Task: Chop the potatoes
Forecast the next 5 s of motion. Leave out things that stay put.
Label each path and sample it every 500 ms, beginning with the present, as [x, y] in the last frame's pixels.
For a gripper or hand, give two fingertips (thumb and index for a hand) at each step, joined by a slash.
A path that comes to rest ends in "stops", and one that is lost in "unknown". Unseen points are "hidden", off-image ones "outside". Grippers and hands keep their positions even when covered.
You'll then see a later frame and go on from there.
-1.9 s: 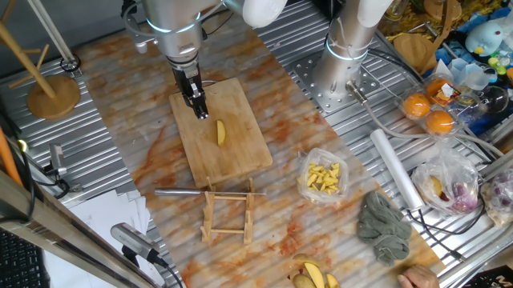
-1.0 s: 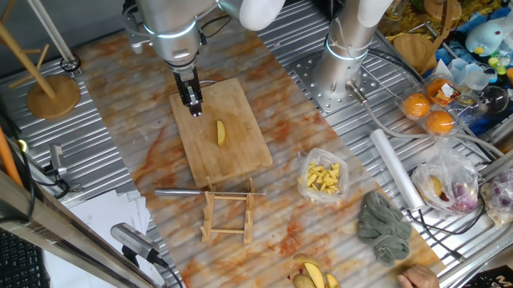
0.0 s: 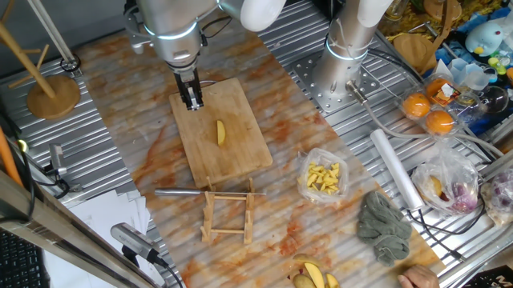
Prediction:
gripper: [195, 109]/[195, 109] [195, 111]/[195, 111] [196, 112]/[196, 112] [192, 120]/[192, 120] [189, 134]/[189, 134] [188, 146]/[188, 146] [193, 149]/[193, 149] [201, 153]/[201, 153] stops

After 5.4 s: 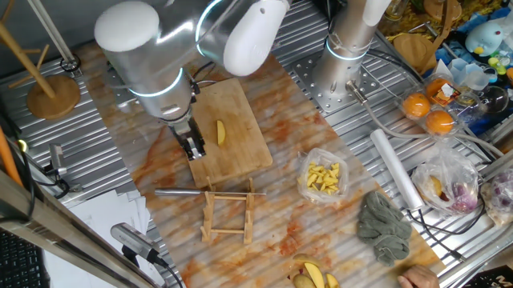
gripper: [203, 156]/[203, 156] [219, 180]/[219, 180] [230, 192]/[229, 186] [230, 198]/[227, 185] [229, 200]/[226, 186] [228, 200]/[224, 187] [227, 200]/[224, 187] [228, 202]/[224, 189] stops

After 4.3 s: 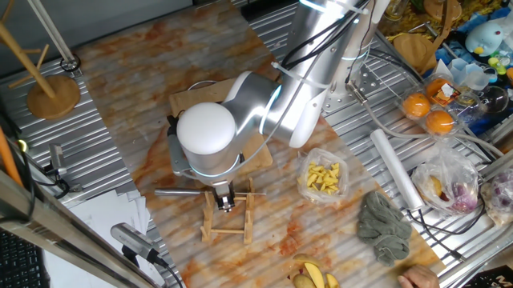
steel cleaver knife: [210, 192] [210, 192] [210, 193] [212, 197] [212, 197] [212, 197] [212, 197] [210, 174] [209, 164] [207, 153] [207, 146]
gripper: [228, 204]/[225, 191] [228, 205]/[225, 191] [227, 201]/[226, 194] [227, 201]/[226, 195] [227, 201]/[226, 195] [227, 201]/[226, 195] [227, 201]/[226, 195] [224, 179]/[223, 178] [222, 165]/[222, 165] [221, 154]/[221, 154] [220, 146]/[220, 146]

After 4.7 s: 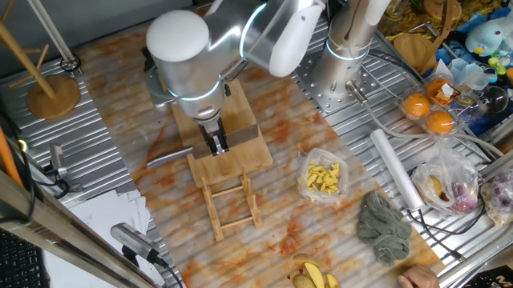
steel cleaver knife: [207, 147] [208, 146] [208, 145] [209, 143] [205, 130] [204, 121] [209, 128] [211, 132] stops
human hand on the right: [399, 277]/[404, 273] [402, 276]/[403, 271] [404, 275]/[402, 269] [406, 274]/[402, 267] [408, 275]/[406, 269] [409, 278]/[410, 272] [408, 281]/[410, 274] outside [399, 279]/[402, 273] [382, 278]/[384, 271] [364, 276]/[366, 269]
gripper: [220, 149]/[220, 149] [222, 146]/[222, 145] [222, 146]/[222, 145] [222, 145]/[222, 145] [219, 141]/[219, 141] [219, 123]/[218, 123] [222, 132]/[222, 131] [221, 136]/[221, 136] stops

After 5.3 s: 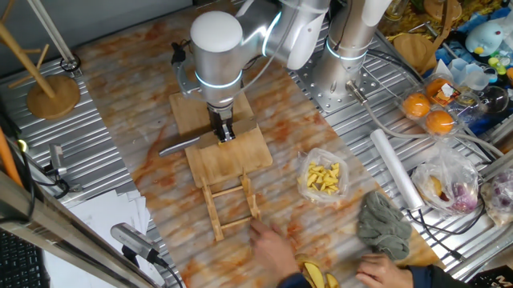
steel cleaver knife: [212, 137] [210, 134] [209, 131] [208, 129] [208, 130] [209, 133] [209, 132] [207, 126] [205, 129] stops
small wooden rack: [231, 205] [233, 214] [234, 224] [236, 231] stops
human hand on the right: [358, 276]/[359, 268] [363, 265]/[364, 257] [368, 253]/[368, 245] [374, 245]/[373, 234] [376, 250]/[375, 231] [373, 254]/[374, 233] [364, 240]/[371, 228] [362, 234]/[370, 223] stops

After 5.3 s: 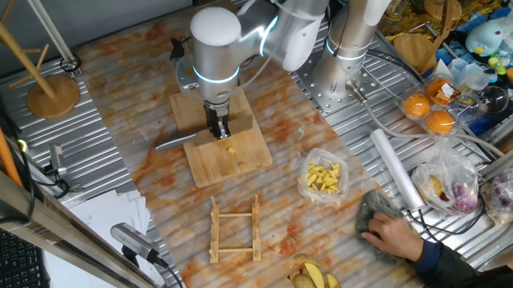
steel cleaver knife: [208, 134] [206, 132] [206, 124] stops

